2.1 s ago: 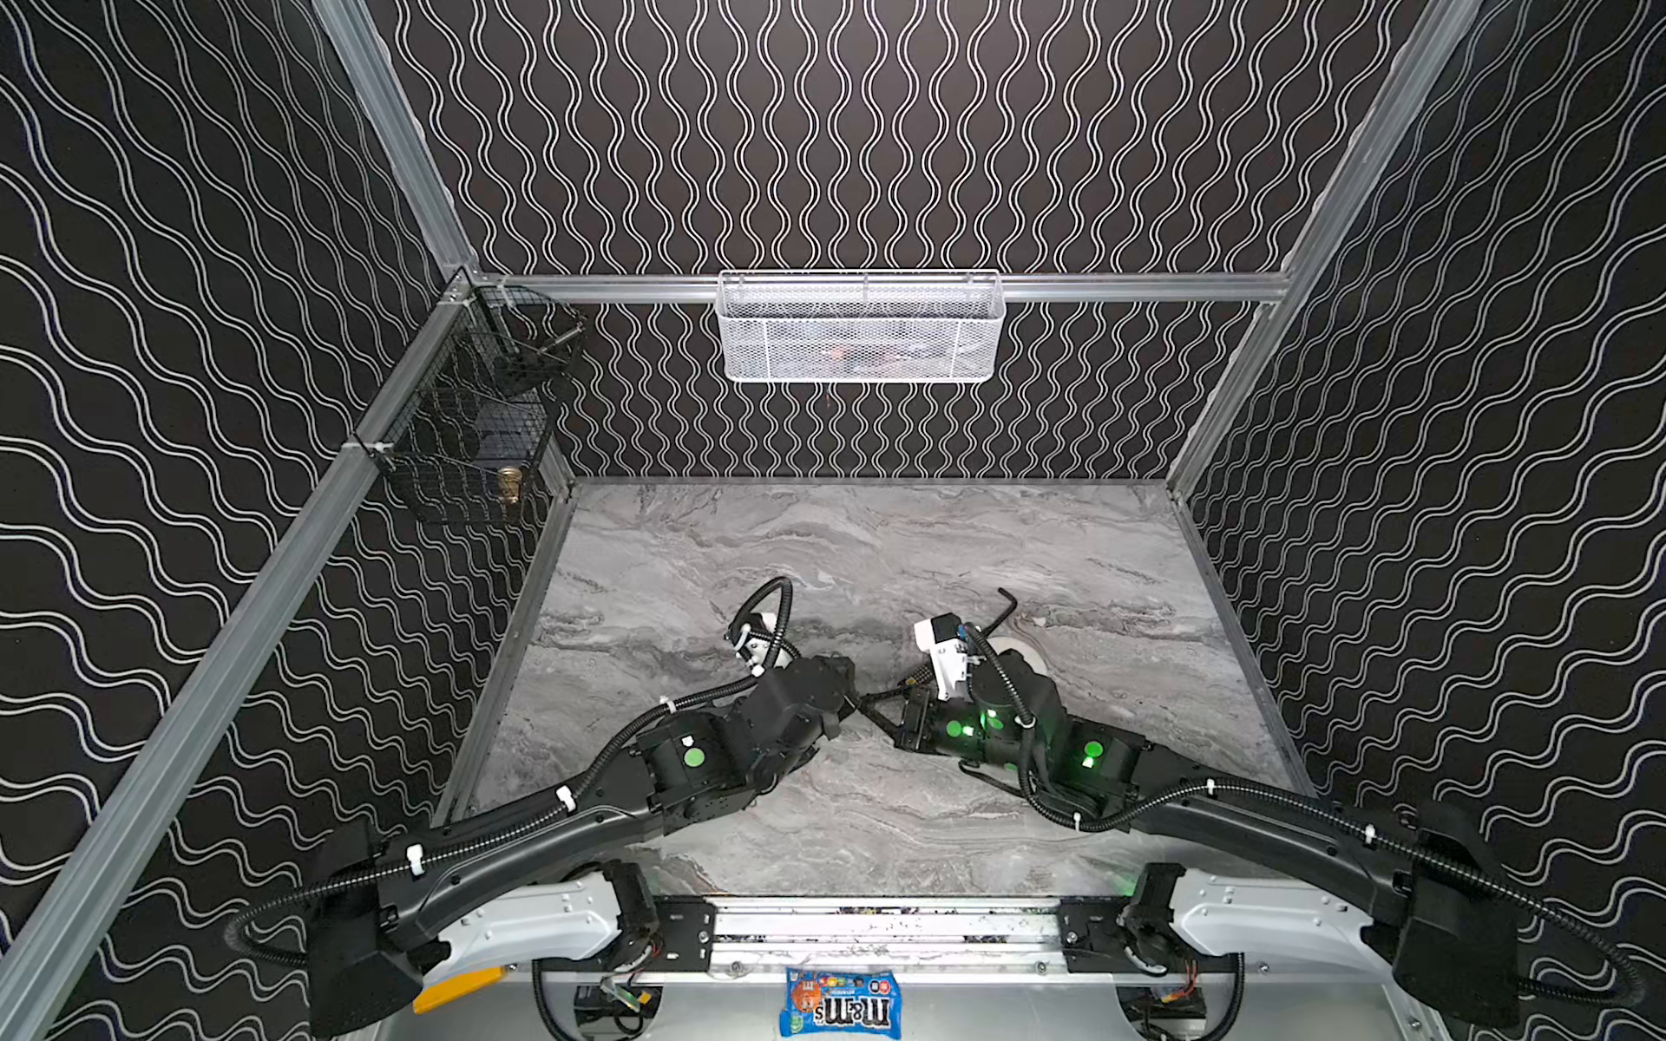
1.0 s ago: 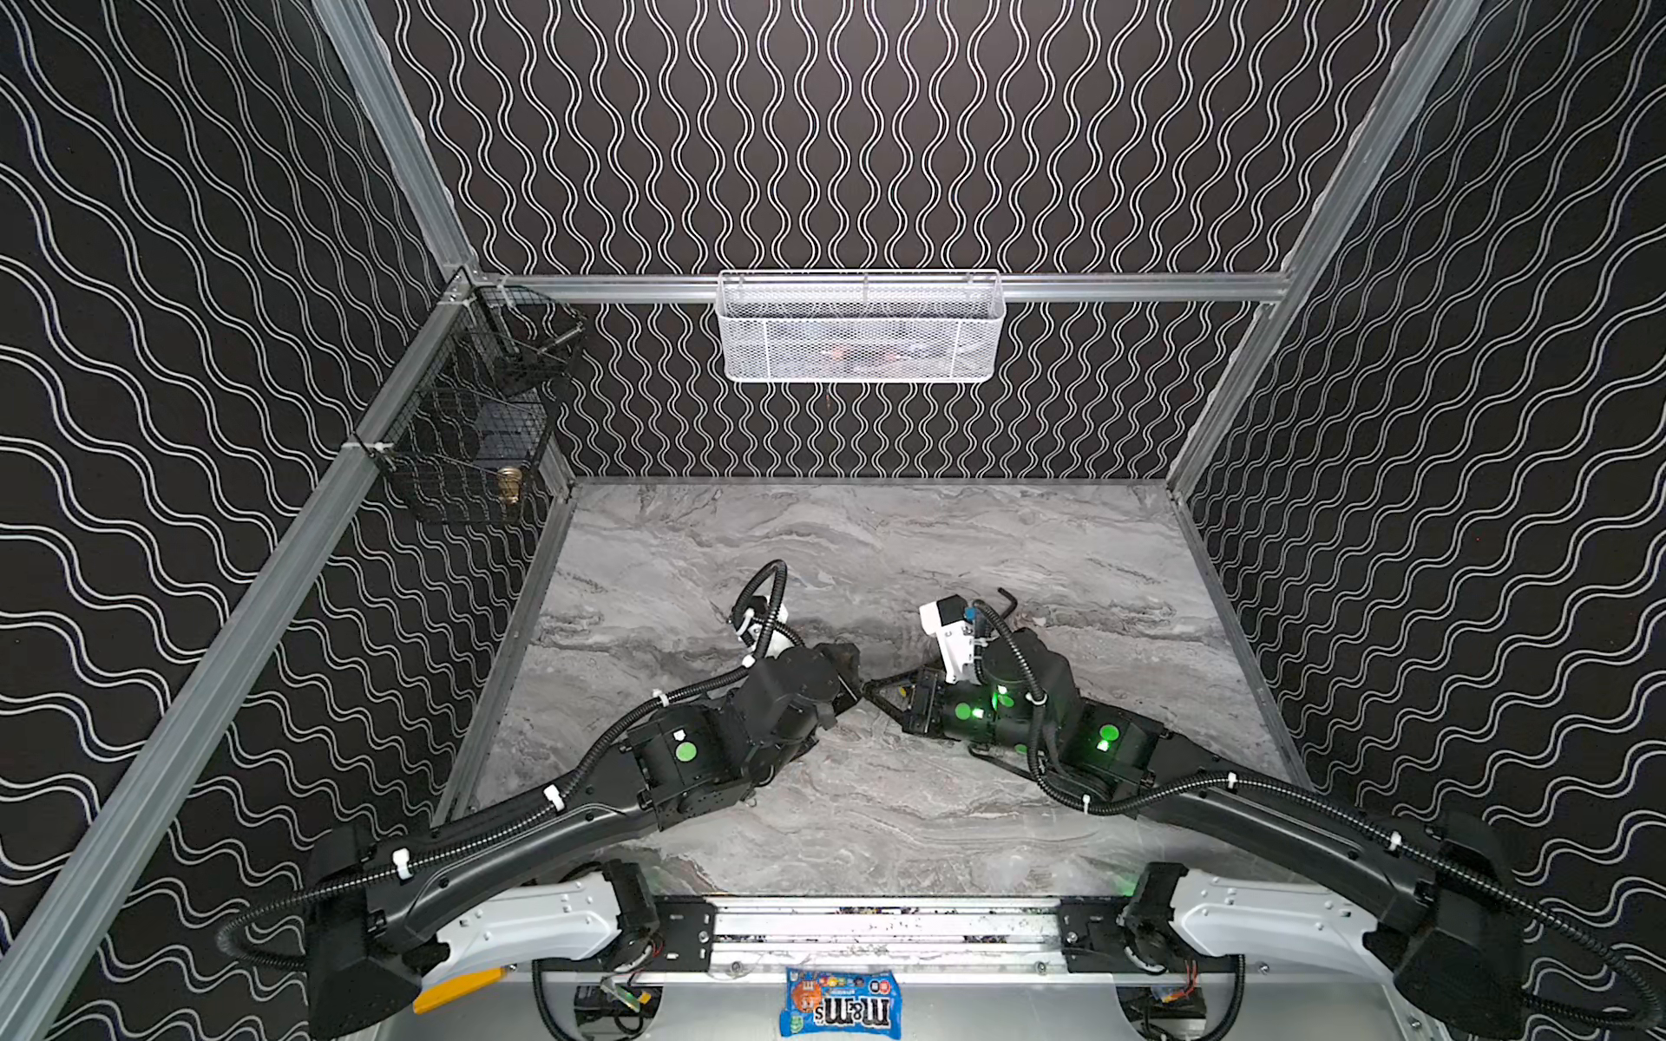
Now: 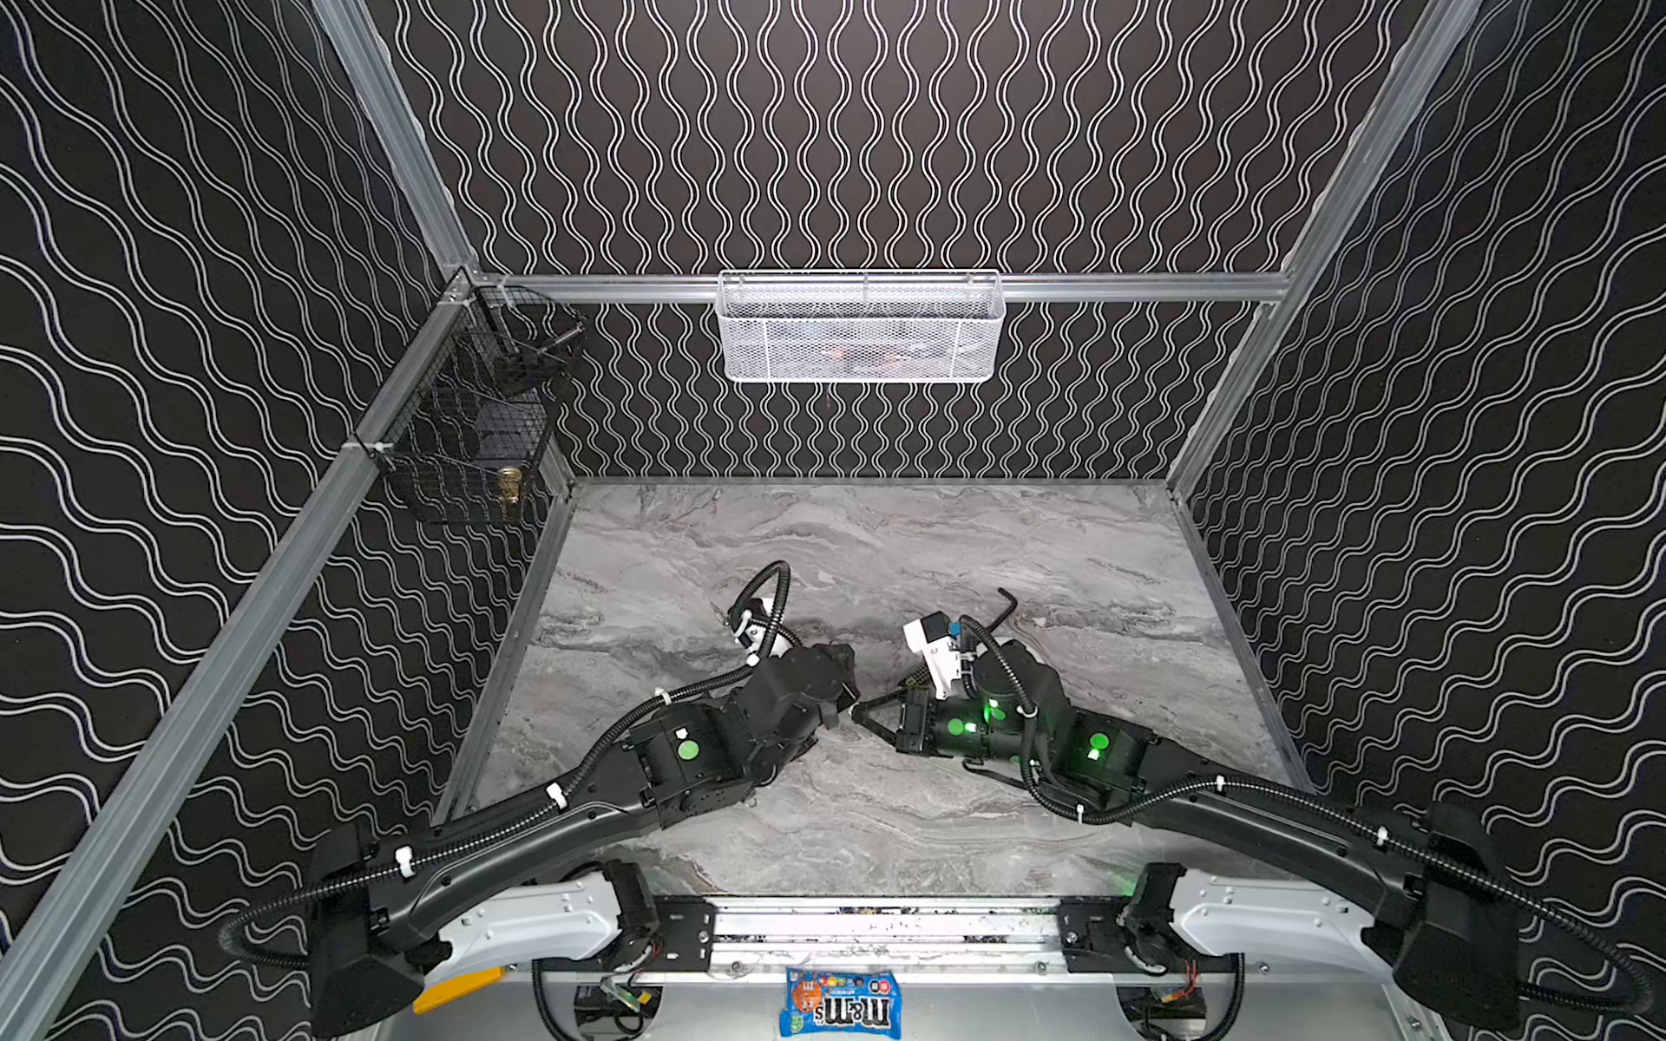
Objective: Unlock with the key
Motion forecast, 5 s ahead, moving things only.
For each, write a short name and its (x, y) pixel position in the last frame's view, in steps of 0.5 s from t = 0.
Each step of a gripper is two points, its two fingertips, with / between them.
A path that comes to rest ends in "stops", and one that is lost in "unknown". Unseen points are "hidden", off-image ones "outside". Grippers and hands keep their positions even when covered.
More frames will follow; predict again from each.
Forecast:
robot's right gripper: (854, 712)/(854, 712) (858, 695)/(858, 695) stops

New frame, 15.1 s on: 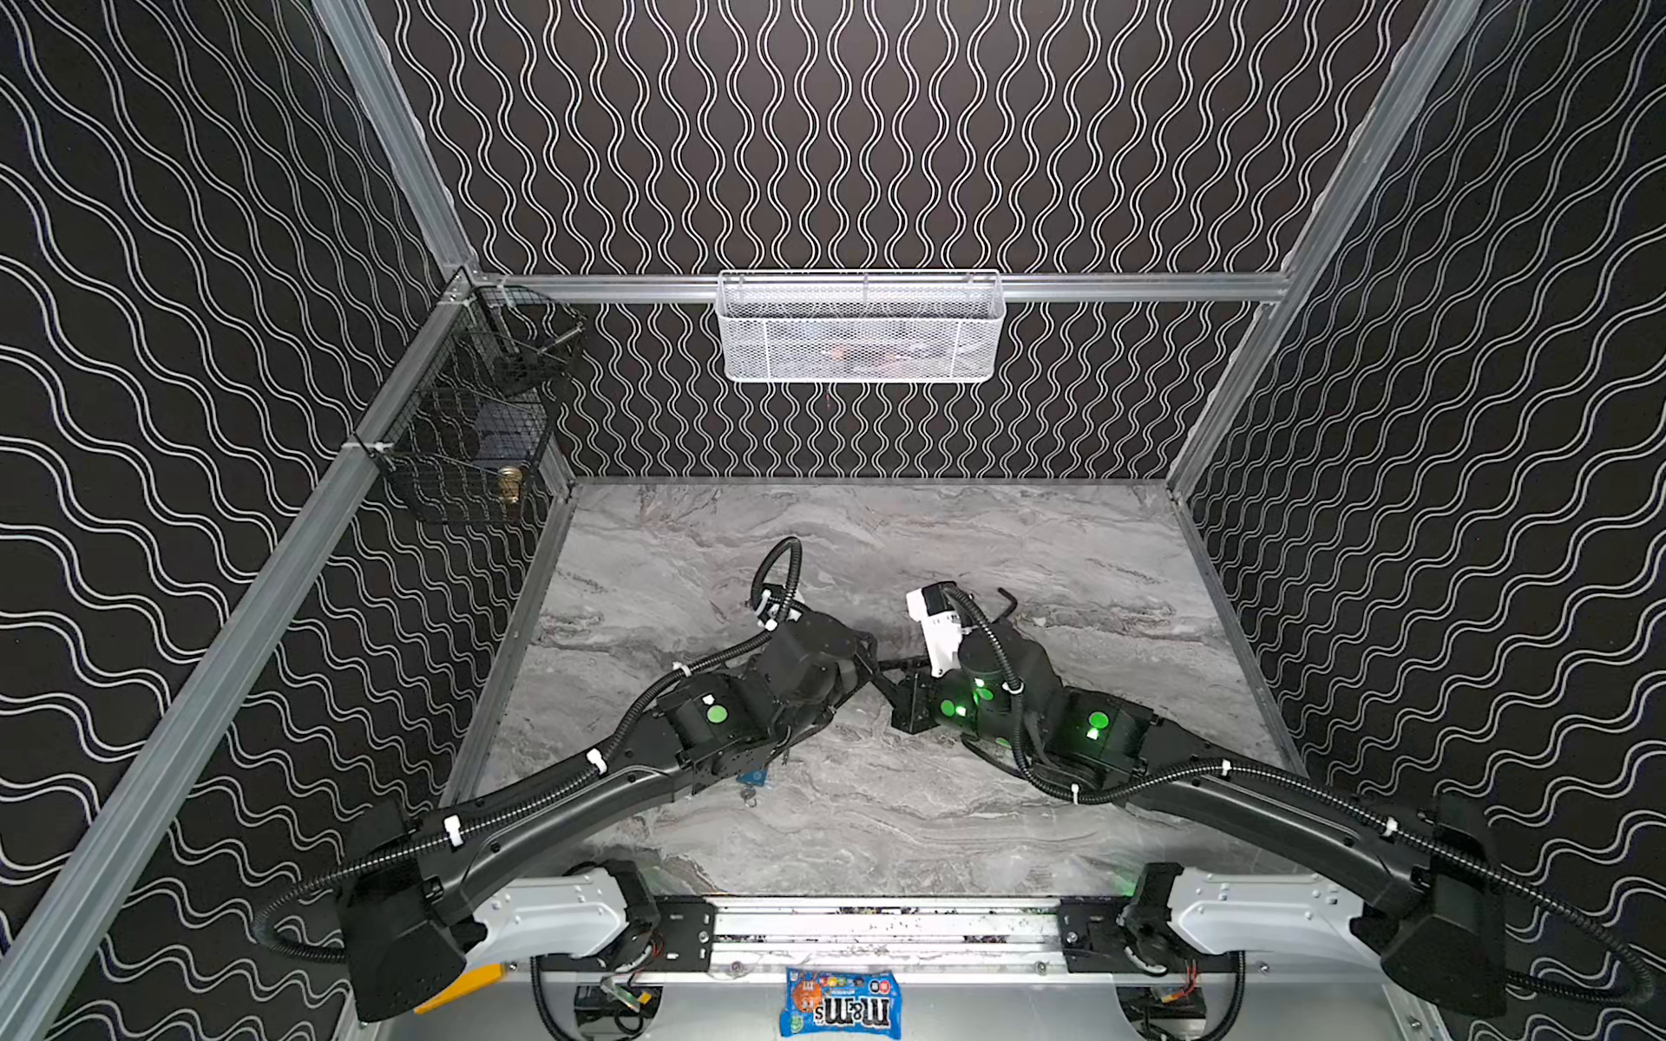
small brass padlock: hidden hidden hidden hidden (851, 632) (851, 632) (853, 631) (860, 625) (857, 628) (831, 638) (849, 669)
robot's left gripper: (857, 651)/(871, 637) (859, 645)/(867, 637) (867, 650)/(877, 641) (858, 640)/(867, 630) (845, 631)/(854, 621) (845, 632)/(855, 622) (848, 632)/(856, 621) (863, 628)/(870, 618) (865, 622)/(874, 613) (829, 649)/(844, 652) (847, 660)/(860, 670)
robot's right gripper: (868, 671)/(868, 671) (868, 670)/(868, 670) (871, 665)/(872, 665) (870, 664)/(870, 664) (870, 668)/(878, 665) (857, 649)/(866, 647) (856, 650)/(856, 650) (865, 648)/(866, 648) (868, 646)/(873, 648) (881, 656)/(908, 649) (868, 650)/(902, 642)

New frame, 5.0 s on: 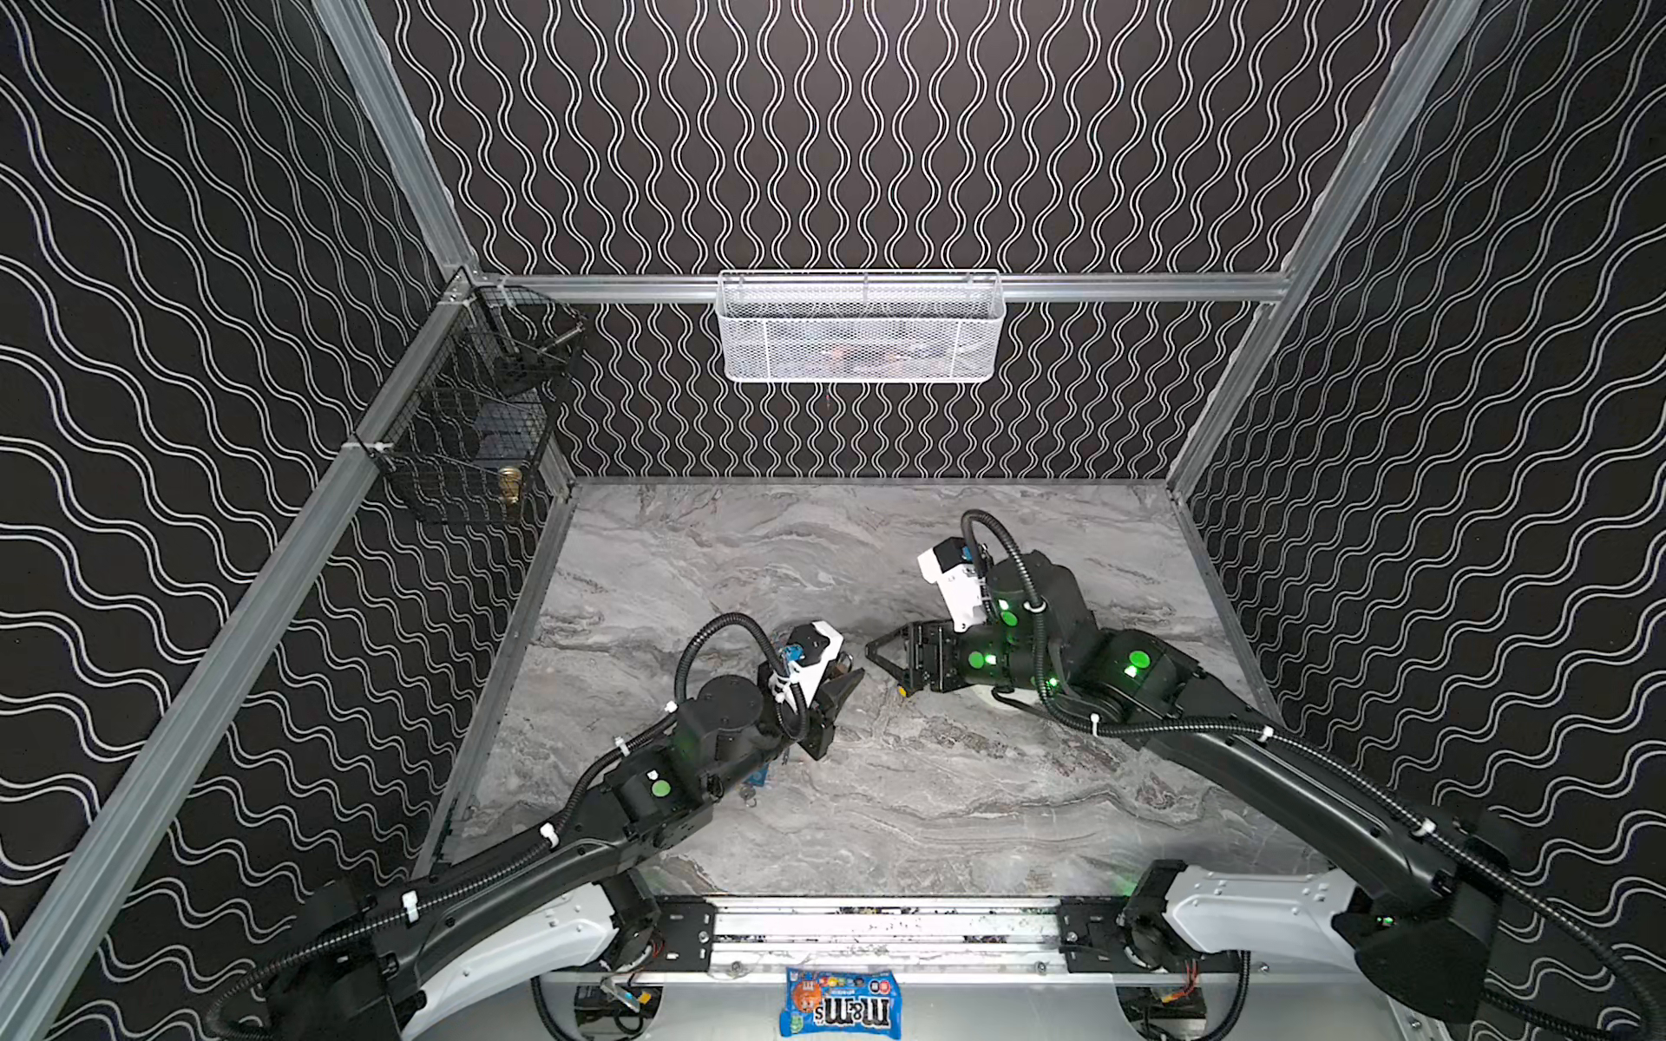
robot's right gripper: (868, 650)/(902, 642) (846, 641)/(882, 629) (855, 635)/(894, 620) (849, 641)/(887, 625) (857, 640)/(894, 623) (850, 643)/(889, 626) (878, 651)/(914, 633) (862, 659)/(878, 632) (855, 667)/(864, 646) stops

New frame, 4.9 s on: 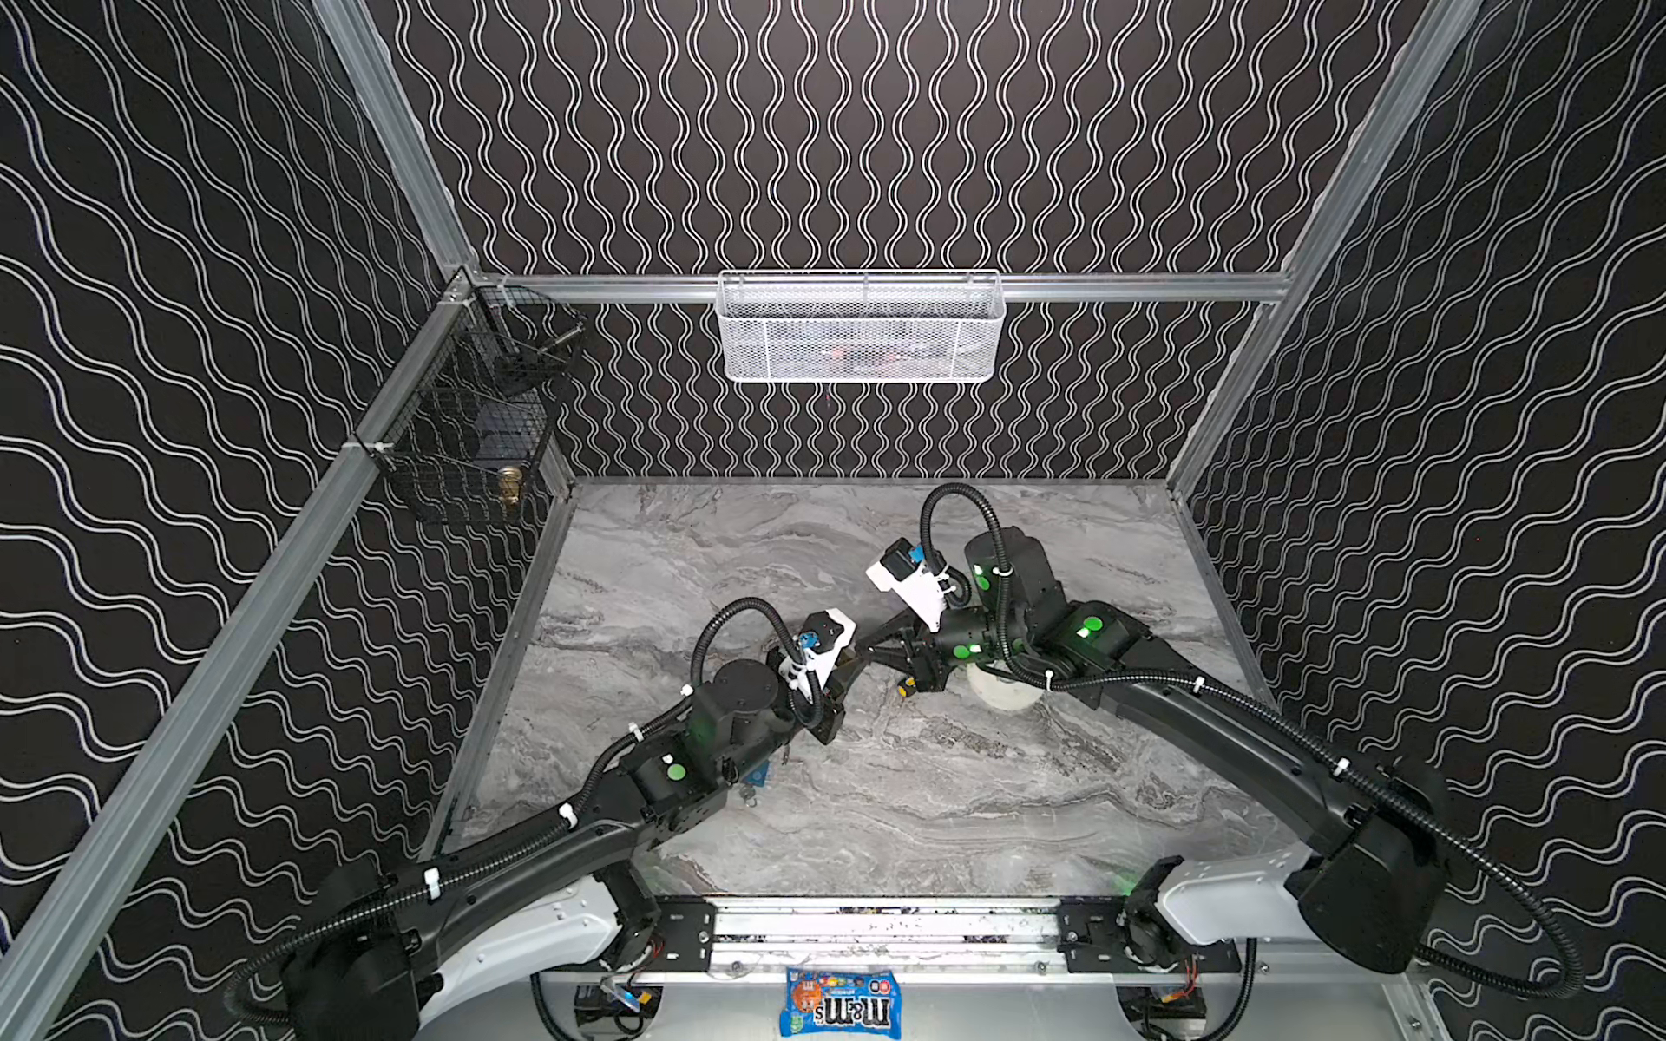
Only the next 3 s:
robot's left gripper: (851, 644)/(864, 654) (842, 634)/(856, 642) (825, 710)/(838, 714) (822, 740)/(836, 744) (813, 736)/(847, 744) (680, 627)/(740, 614) (610, 665)/(672, 654)
robot's right gripper: (856, 651)/(856, 650) (856, 639)/(866, 624) (931, 669)/(961, 667) (954, 683)/(989, 689) (968, 668)/(1003, 675) (1126, 621)/(1184, 660) (1110, 634)/(1173, 656)

